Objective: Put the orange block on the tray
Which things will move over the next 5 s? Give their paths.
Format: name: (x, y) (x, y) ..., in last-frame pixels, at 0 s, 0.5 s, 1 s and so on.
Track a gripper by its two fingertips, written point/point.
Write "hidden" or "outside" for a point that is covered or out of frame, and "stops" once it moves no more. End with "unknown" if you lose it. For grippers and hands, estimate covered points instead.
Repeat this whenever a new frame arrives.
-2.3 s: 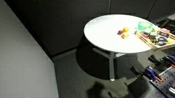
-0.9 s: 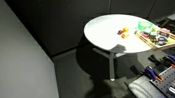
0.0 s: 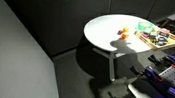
gripper: outside outside outside/(149, 0) (165, 5)/(151, 7) (156, 13)/(145, 15) (147, 20)/(138, 22) (140, 26)/(132, 27) (135, 30)/(127, 31) (132, 32)/(124, 33) (130, 33)/(122, 35) (128, 34)/(123, 35)

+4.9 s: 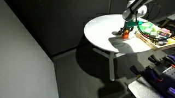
orange block: (125, 35) (127, 32) (137, 27) (146, 24) (156, 23) (157, 26) (157, 30) stops
gripper: (128, 35)/(123, 35) (130, 31)/(126, 32) (139, 26)/(134, 26) (149, 23)/(144, 24) (159, 23)/(153, 23) (162, 26)/(156, 26) (162, 28)/(154, 29) (161, 25)/(151, 26) (158, 21)/(148, 21) (156, 18)/(146, 19) (159, 15)/(149, 17)

